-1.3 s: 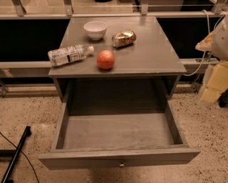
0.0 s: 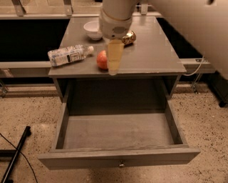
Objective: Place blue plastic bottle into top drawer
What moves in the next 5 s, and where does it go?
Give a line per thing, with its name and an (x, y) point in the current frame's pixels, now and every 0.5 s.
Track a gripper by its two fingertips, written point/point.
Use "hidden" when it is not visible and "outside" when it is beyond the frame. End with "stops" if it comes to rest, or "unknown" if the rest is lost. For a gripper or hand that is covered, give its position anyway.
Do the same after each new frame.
clear plastic bottle with blue label: (70, 55) (70, 55) (70, 55) (70, 55) (70, 55) (71, 55) (70, 49) (78, 36) (93, 28) (119, 39) (128, 49)
robot gripper with yellow fingers: (113, 73)/(111, 40) (91, 69)/(88, 40) (68, 65)/(65, 40) (69, 66)/(66, 42) (70, 69)/(68, 46) (70, 65)/(68, 49) (68, 57)/(69, 44) (75, 46)/(77, 30) (89, 40)/(92, 22) (115, 51)/(117, 33) (124, 61)/(126, 43)

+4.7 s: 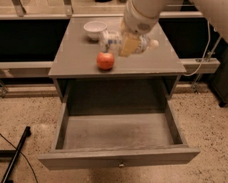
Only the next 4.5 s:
clear plastic bottle with blue label: (128, 43) (129, 53) (125, 74) (119, 102) (115, 123) (113, 134) (115, 127) (112, 128) (110, 128) (110, 128)
robot gripper with yellow fingers: (123, 55)/(125, 36) (125, 64)/(126, 47) (121, 85)/(122, 69) (115, 112)/(116, 97) (111, 133)/(112, 119) (109, 143)/(110, 129) (110, 136)/(111, 123) (110, 140)/(109, 117) (114, 144)/(110, 112) (117, 146)/(113, 109)

